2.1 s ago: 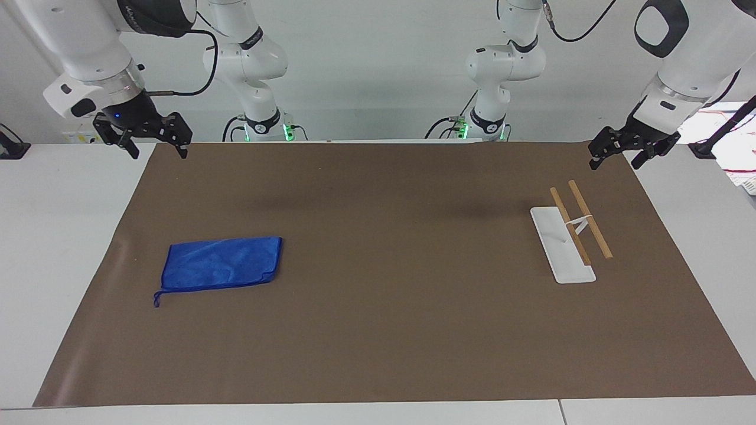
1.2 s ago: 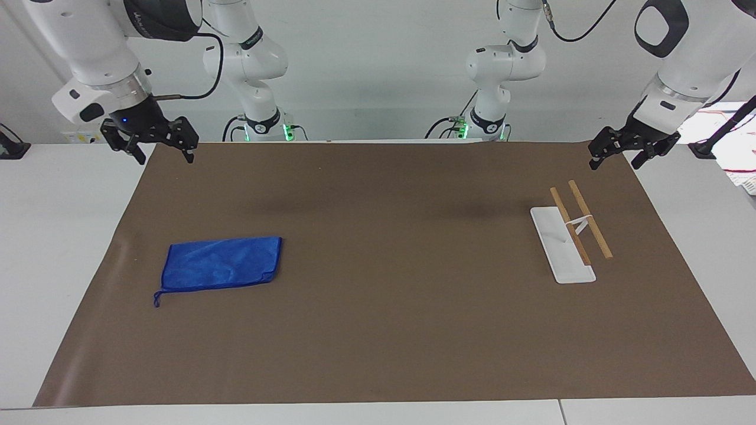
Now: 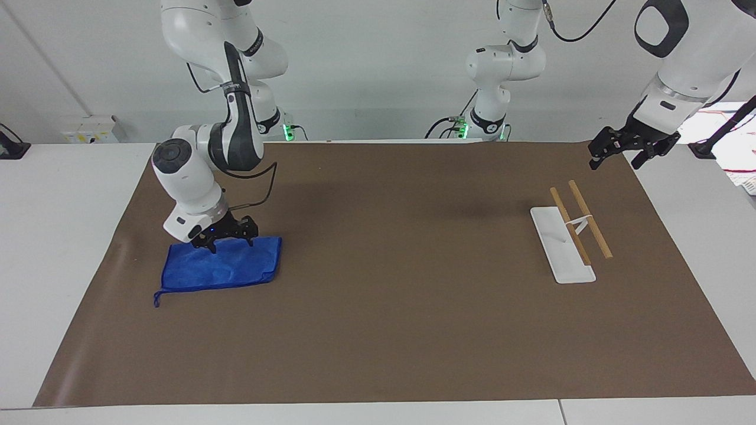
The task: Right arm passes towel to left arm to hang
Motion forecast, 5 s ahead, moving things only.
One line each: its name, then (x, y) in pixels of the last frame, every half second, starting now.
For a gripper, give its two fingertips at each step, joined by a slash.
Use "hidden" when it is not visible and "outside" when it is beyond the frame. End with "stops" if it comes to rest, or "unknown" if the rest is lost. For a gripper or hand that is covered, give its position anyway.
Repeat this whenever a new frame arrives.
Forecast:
blue towel: (221, 263) (221, 263) (221, 263) (221, 264) (237, 260) (277, 247) (351, 220) (434, 201) (476, 187) stops
robot's left gripper: (595, 166)/(634, 166) (595, 166)/(634, 166) (595, 166)/(634, 166) (595, 166)/(634, 166) (595, 166)/(634, 166) (595, 166)/(634, 166) (595, 166)/(634, 166) (595, 166)/(634, 166) (595, 166)/(634, 166) (578, 166)/(613, 165) (517, 195)/(534, 187)
robot's right gripper: (214, 251)/(249, 244) (207, 262)/(241, 256) (210, 262)/(239, 256) (218, 262)/(232, 259) (225, 258)/(226, 258) (261, 231)/(262, 231) (348, 199)/(349, 199) (435, 182)/(436, 183) (473, 172)/(474, 172) stops

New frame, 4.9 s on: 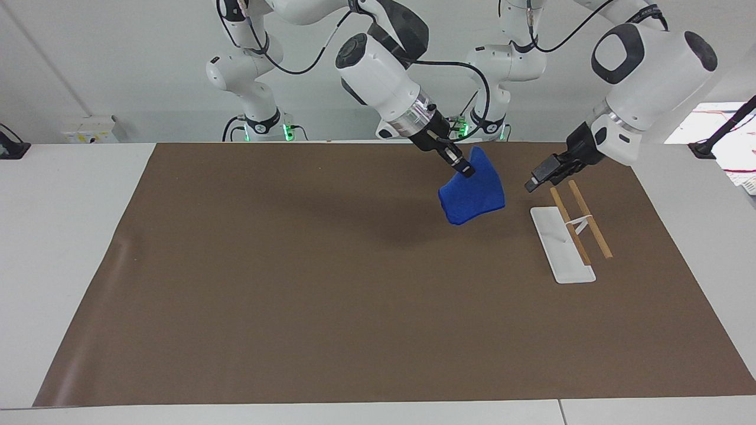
blue towel: (472, 190) (471, 191) (470, 191) (469, 191) (472, 197) (491, 218) (535, 229) (575, 224) (598, 220) (599, 222) (594, 226)
robot's left gripper: (533, 187)/(555, 181) (502, 204)/(510, 194) (487, 216)/(492, 204) (479, 214)/(480, 209) (486, 210)/(486, 210) (508, 215)/(508, 215) (563, 220)/(563, 219) (606, 221)/(606, 221) (649, 209)/(649, 209) (653, 212)/(652, 212) (660, 214)/(653, 211)
robot's right gripper: (471, 174)/(471, 175) (470, 175)/(471, 176) (470, 175)/(470, 176) (470, 175)/(470, 176) (470, 175)/(470, 176) (431, 184)/(450, 195) (340, 209)/(374, 217) (232, 198)/(272, 201) (172, 144)/(215, 144) (167, 150)/(210, 151) (157, 151)/(200, 153)

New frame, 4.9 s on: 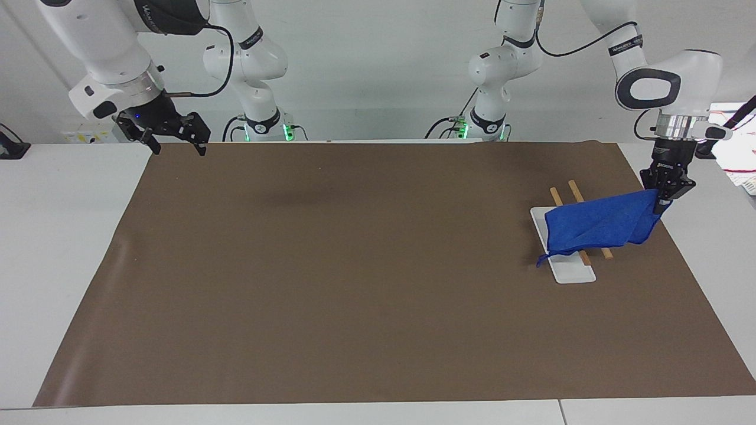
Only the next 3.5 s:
blue towel: (600, 223) (580, 234) stops
robot's left gripper: (657, 212)/(656, 212) (676, 213)/(651, 204) (665, 215)/(657, 200) (584, 208)/(612, 201) (593, 184)/(631, 182) (577, 156)/(616, 158) stops
robot's right gripper: (158, 149)/(201, 151) (147, 156)/(189, 159) (146, 152)/(188, 155) (140, 151)/(183, 154) stops

